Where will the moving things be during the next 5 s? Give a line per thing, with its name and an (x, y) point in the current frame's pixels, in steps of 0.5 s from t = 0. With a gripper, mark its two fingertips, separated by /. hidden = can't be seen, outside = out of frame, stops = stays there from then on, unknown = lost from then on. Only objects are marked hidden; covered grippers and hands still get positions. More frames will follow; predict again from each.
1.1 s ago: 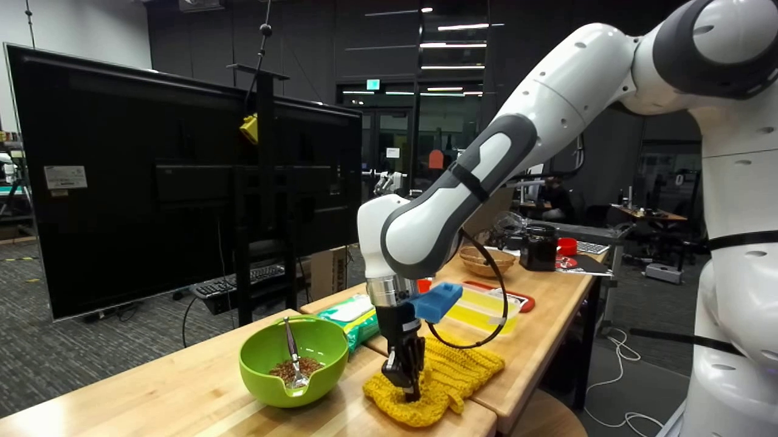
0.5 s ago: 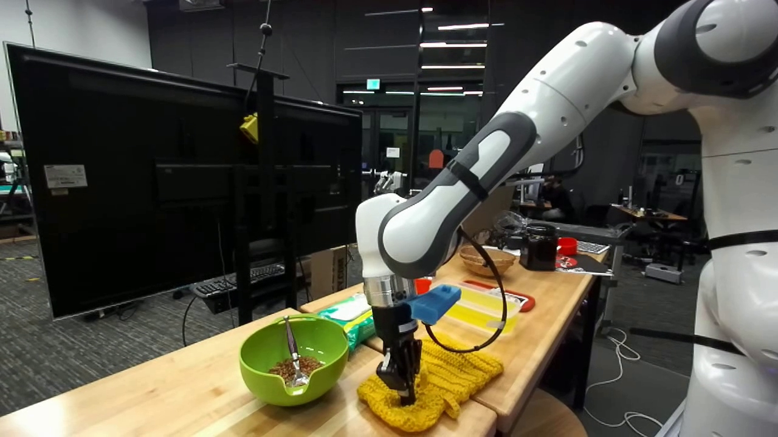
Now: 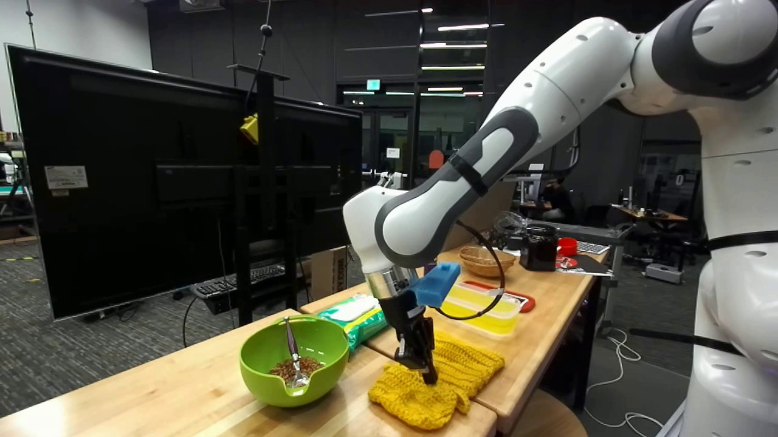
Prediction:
gripper: (431, 378)/(430, 379) (439, 356)/(439, 357) (453, 343)/(453, 343) (454, 349)/(454, 349) (453, 352)/(453, 353) (448, 344)/(448, 344) (439, 344)/(439, 344) (434, 374)/(433, 375) (423, 398)/(423, 398) (416, 396)/(416, 396) (407, 388)/(407, 389)

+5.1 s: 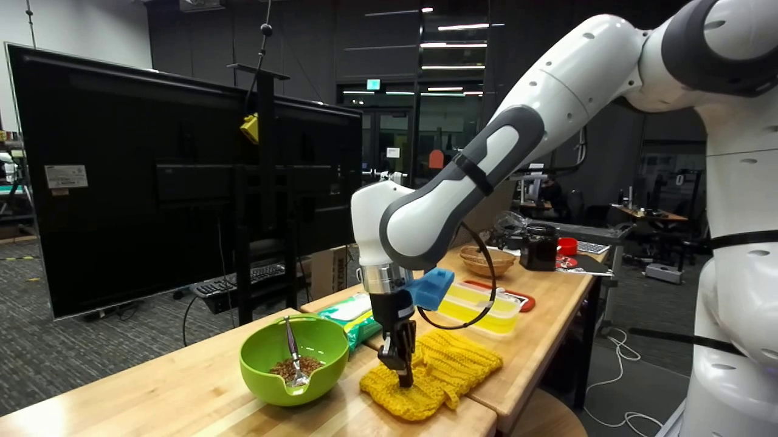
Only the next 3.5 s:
gripper: (406, 382)/(405, 382) (400, 352)/(400, 352) (394, 332)/(394, 332) (395, 318)/(391, 322) (401, 295)/(387, 306) (421, 285)/(396, 298) (482, 264)/(456, 273) (530, 244)/(503, 247)

